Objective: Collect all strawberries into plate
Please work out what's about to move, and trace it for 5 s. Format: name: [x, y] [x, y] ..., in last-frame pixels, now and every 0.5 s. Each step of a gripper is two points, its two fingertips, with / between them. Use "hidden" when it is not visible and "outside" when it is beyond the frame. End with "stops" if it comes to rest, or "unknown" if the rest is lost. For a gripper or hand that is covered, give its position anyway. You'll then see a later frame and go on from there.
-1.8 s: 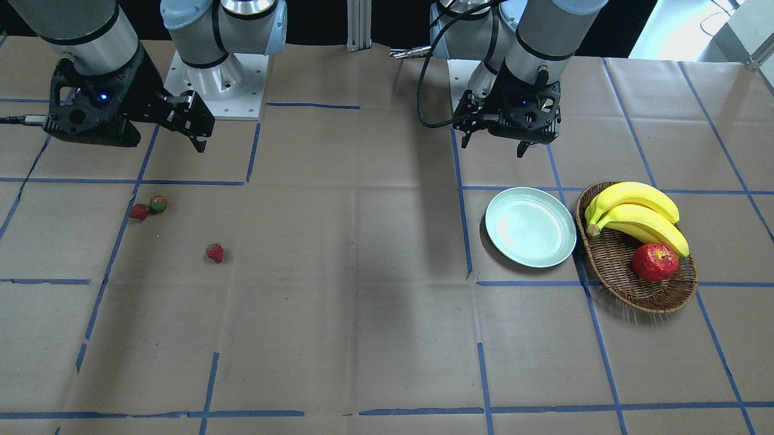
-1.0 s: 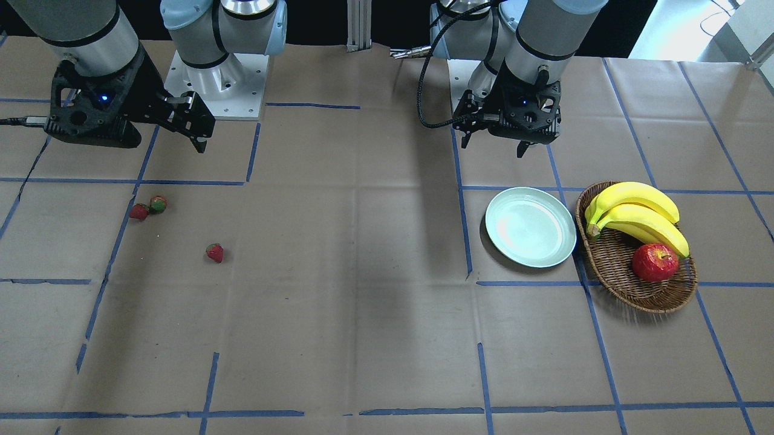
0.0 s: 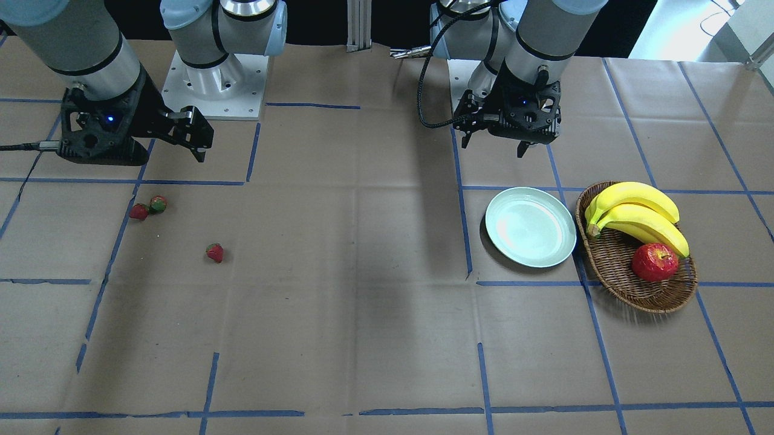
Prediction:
red strawberry: [214, 253] [214, 253] [214, 253] [214, 253] [213, 254] [213, 255] [228, 254] [255, 252] [290, 255] [345, 269] [366, 275]
robot's right gripper: [201, 158]/[141, 156] [215, 195]/[161, 194] [236, 238]/[190, 237] [242, 247]/[201, 246] [235, 252]/[197, 250] [228, 254]/[204, 253] [215, 260]/[199, 259] [219, 250]/[203, 249] [312, 254]/[295, 253] [367, 267]/[352, 266] [375, 273]/[358, 272]

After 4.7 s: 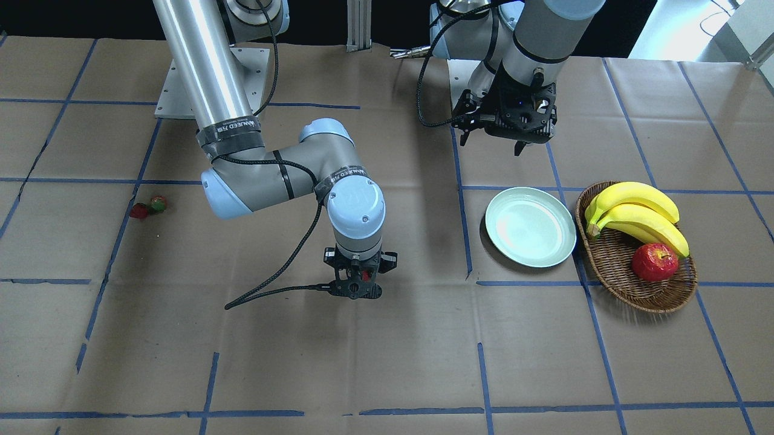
robot's left gripper: [513, 153]/[464, 144] [514, 153]/[464, 144] [512, 154]/[463, 146] [498, 173]/[450, 167] [450, 222]/[403, 216] [411, 258]/[367, 252] [391, 280]/[348, 274] [388, 282]/[346, 276] [382, 281]/[351, 277] [377, 279]/[362, 277] [446, 261]/[429, 257]
robot's right gripper: [370, 272]/[355, 271] [380, 269]/[352, 266] [358, 244]/[312, 241] [264, 210]/[213, 208] [182, 182]/[132, 182] [161, 188]/[116, 186] [179, 189]/[137, 188] [183, 200]/[142, 199] [186, 201]/[147, 201] [185, 203]/[150, 203] [177, 205]/[160, 205]

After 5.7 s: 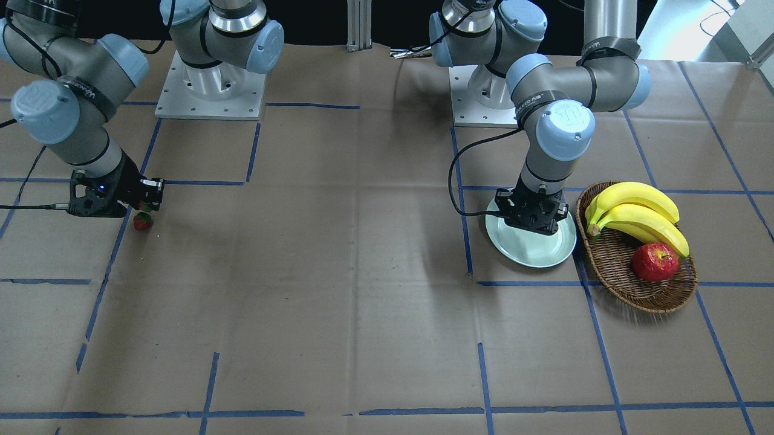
robot's left gripper: [528, 228]/[514, 224] [540, 226]/[526, 222] [553, 226]/[519, 218] [548, 231]/[511, 222] [539, 242]/[499, 230] [518, 242]/[478, 232] [474, 236]/[433, 231] [412, 243]/[370, 240] [381, 250]/[344, 248] [375, 253]/[348, 252] [381, 255]/[366, 254]
robot's right gripper: [158, 208]/[142, 208] [174, 219]/[156, 220] [294, 244]/[276, 246] [366, 251]/[350, 251] [371, 254]/[355, 255] [371, 245]/[327, 245] [282, 221]/[233, 222] [169, 216]/[121, 216] [161, 213]/[118, 214] [169, 218]/[128, 219] [158, 219]/[134, 219]

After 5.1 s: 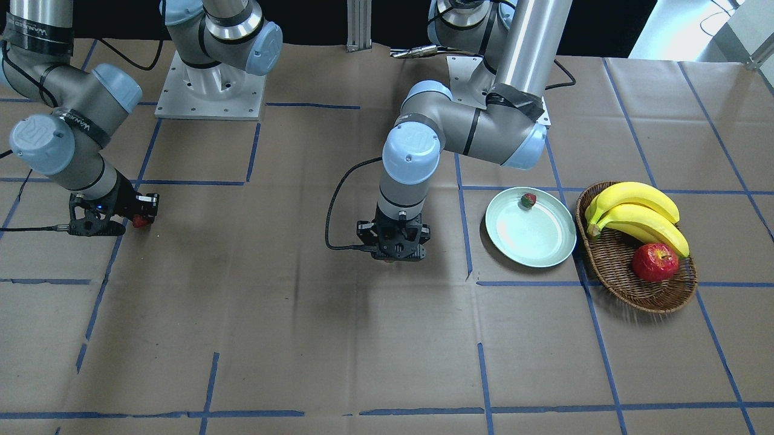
red strawberry: [139, 220] hidden hidden hidden hidden hidden hidden [354, 261] hidden hidden hidden
robot's left gripper: [397, 254]/[382, 253] [488, 228]/[473, 226] [536, 220]/[521, 217] [555, 222]/[540, 218] [568, 223]/[530, 215] [559, 227]/[519, 220] [541, 230]/[501, 223] [513, 232]/[473, 228] [440, 247]/[398, 242] [384, 271]/[342, 262] [376, 267]/[337, 259]
robot's right gripper: [154, 219]/[137, 219] [138, 215]/[123, 215] [180, 222]/[163, 222] [289, 247]/[273, 246] [360, 254]/[346, 253] [373, 256]/[348, 255] [334, 229]/[287, 226] [216, 186]/[159, 183] [180, 144]/[118, 140] [216, 145]/[153, 143] [204, 150]/[140, 151]

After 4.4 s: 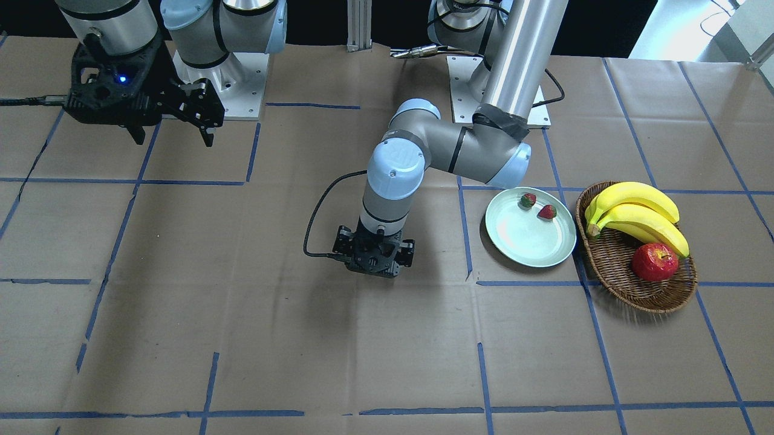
robot's left gripper: [390, 270]/[348, 262] [377, 267]/[337, 258] [375, 269]/[340, 261] [366, 269]/[353, 266] [425, 260]/[411, 256] [512, 230]/[499, 225] [538, 226]/[520, 220] [541, 223]/[499, 213] [521, 208]/[472, 200] [504, 168]/[449, 162] [494, 148]/[438, 139]
robot's right gripper: [210, 143]/[147, 142] [208, 149]/[144, 150] [198, 153]/[134, 153] [201, 158]/[138, 158] stops

